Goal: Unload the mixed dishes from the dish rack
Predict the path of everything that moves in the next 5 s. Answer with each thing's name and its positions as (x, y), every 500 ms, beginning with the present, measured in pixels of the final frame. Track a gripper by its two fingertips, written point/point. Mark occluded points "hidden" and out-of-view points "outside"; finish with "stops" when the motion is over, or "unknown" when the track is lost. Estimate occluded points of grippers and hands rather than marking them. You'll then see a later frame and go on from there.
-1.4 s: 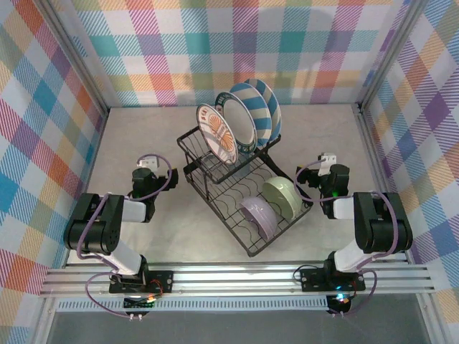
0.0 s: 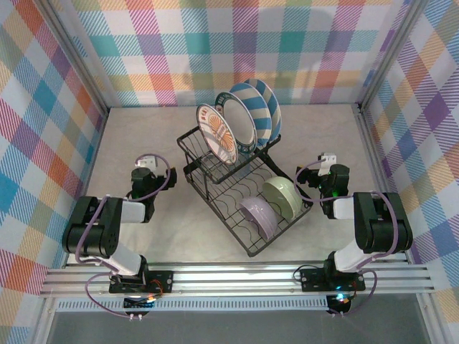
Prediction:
black wire dish rack: (242, 186) (242, 186) (242, 186) (242, 186) (242, 186) (243, 186) (245, 183) (249, 177) (247, 169) (243, 163) (242, 161)
blue and cream striped plate: (260, 111) (260, 111) (260, 111) (260, 111) (260, 111) (261, 111) (267, 109) (276, 105) stops
blue and cream striped plate: (250, 116) (250, 116) (250, 116) (250, 116) (250, 116) (251, 116) (256, 113) (264, 108) (265, 105) stops
white plate with dark green rim: (236, 123) (236, 123) (236, 123) (236, 123) (236, 123) (237, 122) (241, 119) (249, 113) (249, 108) (249, 105) (248, 104)
white plate with orange pattern: (217, 134) (217, 134) (217, 134) (217, 134) (217, 134) (218, 133) (222, 129) (228, 121) (228, 113) (226, 107) (226, 105)
lilac bowl: (259, 218) (259, 218) (259, 218) (259, 218) (259, 218) (259, 217) (259, 215) (257, 210) (244, 203) (233, 198) (229, 196)
pale green bowl: (283, 197) (283, 197) (283, 197) (283, 197) (283, 197) (283, 197) (284, 196) (285, 195) (275, 194) (266, 193) (264, 193)
pale blue cup: (237, 163) (237, 163) (237, 163) (237, 163) (237, 163) (238, 163) (242, 160) (248, 154) (249, 149) (249, 146) (248, 145)
robot's left gripper: (146, 170)/(170, 168) (128, 159)/(152, 149) (136, 192)/(155, 177) (173, 203)/(177, 200) (186, 199)/(188, 197) (193, 195)/(195, 193) (197, 191)/(199, 188) (201, 181)/(203, 178) (201, 169)/(203, 166) (197, 159)/(200, 156) (191, 156)/(194, 153)
robot's right gripper: (301, 166)/(324, 166) (317, 155)/(342, 160) (334, 157)/(353, 176) (322, 180)/(339, 196) (319, 194)/(328, 203) (316, 197)/(321, 201) (313, 195)/(316, 199) (310, 192)/(314, 196) (301, 193)/(305, 196) (289, 196)/(292, 199) (291, 195)/(296, 199)

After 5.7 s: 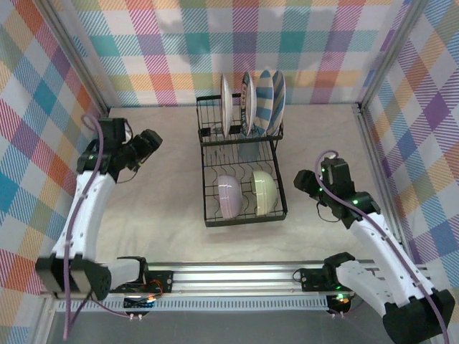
robot's left gripper: (145, 156)/(158, 141) (141, 174)/(160, 160) (174, 174)/(183, 173) (182, 170)/(184, 178) (185, 161)/(192, 172) (186, 162)/(194, 175) (186, 160)/(194, 172) stops
robot's right gripper: (299, 178)/(315, 186) (301, 169)/(326, 177) (312, 146)/(339, 152) (294, 108)/(322, 115) (280, 93)/(304, 99) (277, 87)/(296, 91) (278, 90)/(292, 92) (281, 91)/(290, 92) (283, 92)/(286, 92) (289, 91)/(290, 91) (291, 88)/(292, 88)

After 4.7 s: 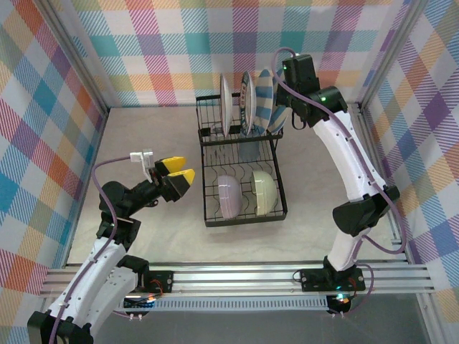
blue and cream striped plate: (282, 101) (284, 94) (289, 86) (301, 83) (316, 92) (331, 115) (330, 148) (308, 157) (286, 166) (267, 173) (257, 173)
robot's left gripper: (186, 160)/(194, 171) (186, 160)/(194, 171) (186, 160)/(194, 171) (186, 160)/(194, 171) (187, 161)/(195, 171) (188, 162)/(197, 170) (189, 159)/(201, 159) (191, 159)/(203, 156) (198, 164)/(209, 162) (201, 165)/(213, 161) (208, 175)/(221, 172)
robot's right gripper: (290, 90)/(291, 90) (292, 85)/(294, 85) (300, 79)/(301, 79) (314, 75)/(316, 76) (335, 87)/(337, 88) (353, 117)/(355, 117) (354, 149)/(355, 150) (341, 169)/(342, 169) (309, 171)/(310, 171) (292, 166)/(293, 166) (282, 165)/(282, 165)

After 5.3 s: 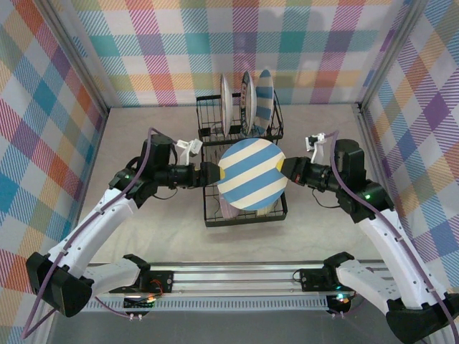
blue and cream striped plate: (252, 174) (248, 173) (244, 169) (241, 166) (239, 162) (234, 140) (199, 104) (168, 76) (166, 102) (165, 123) (168, 134)
robot's left gripper: (213, 179)/(225, 176) (218, 174)/(224, 170) (220, 170)/(222, 169) (218, 166)/(218, 165) (215, 164)/(215, 163) (211, 138)/(211, 137) (193, 101)/(193, 100) (144, 87)/(144, 87) (142, 118)/(142, 117) (150, 134)/(150, 133) (153, 142)/(153, 142)
robot's right gripper: (278, 165)/(279, 165) (274, 163)/(274, 164) (268, 161)/(269, 161) (266, 156)/(267, 158) (266, 149)/(278, 159) (277, 146)/(290, 150) (284, 155)/(298, 155) (280, 161)/(292, 159) (273, 166)/(284, 164) (272, 168)/(282, 166) (273, 171)/(283, 169)

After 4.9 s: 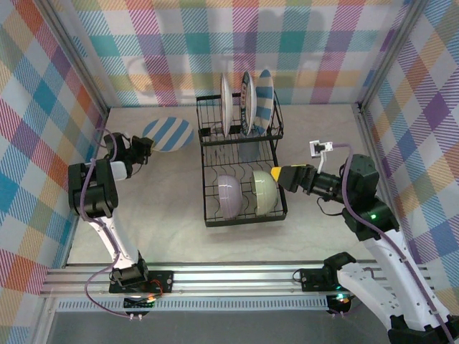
robot's left gripper: (153, 142)/(153, 141) (153, 144)/(153, 144) (152, 145)/(152, 144) (151, 148)/(153, 141) (143, 153)/(149, 135) (128, 155)/(135, 134) (129, 139)/(138, 120) (173, 161)/(181, 157) (179, 168)/(185, 167) stops
robot's right gripper: (273, 171)/(283, 169) (273, 172)/(283, 171) (273, 173)/(283, 172) (274, 173)/(285, 173) (275, 173)/(286, 173) (276, 173)/(290, 174) (276, 155)/(293, 158) (271, 118)/(293, 124) (266, 100)/(290, 103) (262, 100)/(278, 100) (268, 98)/(276, 98)

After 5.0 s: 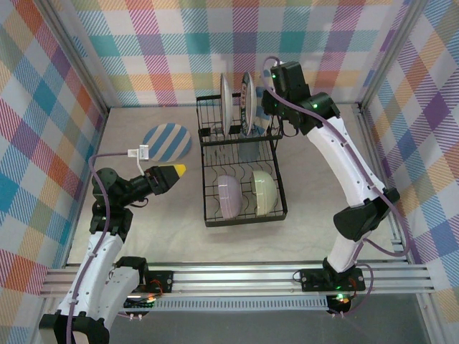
blue and cream striped plate: (264, 103) (264, 103) (265, 100) (268, 94) (276, 89) (291, 85) (304, 102) (312, 137) (294, 169) (268, 180) (255, 182)
robot's left gripper: (181, 166)/(185, 167) (182, 167)/(186, 168) (183, 168)/(187, 169) (183, 168)/(187, 170) (183, 169)/(187, 170) (183, 167)/(187, 169) (183, 167)/(186, 168) (183, 167)/(186, 168) (189, 172)/(196, 172) (207, 184)/(218, 186) (210, 184)/(224, 185)
robot's right gripper: (268, 98)/(276, 98) (271, 98)/(273, 98) (274, 97)/(275, 97) (279, 91)/(280, 91) (292, 83)/(293, 83) (307, 81)/(308, 81) (326, 103)/(326, 103) (335, 140)/(335, 140) (320, 174)/(321, 174) (296, 178)/(296, 178) (281, 173)/(282, 173)

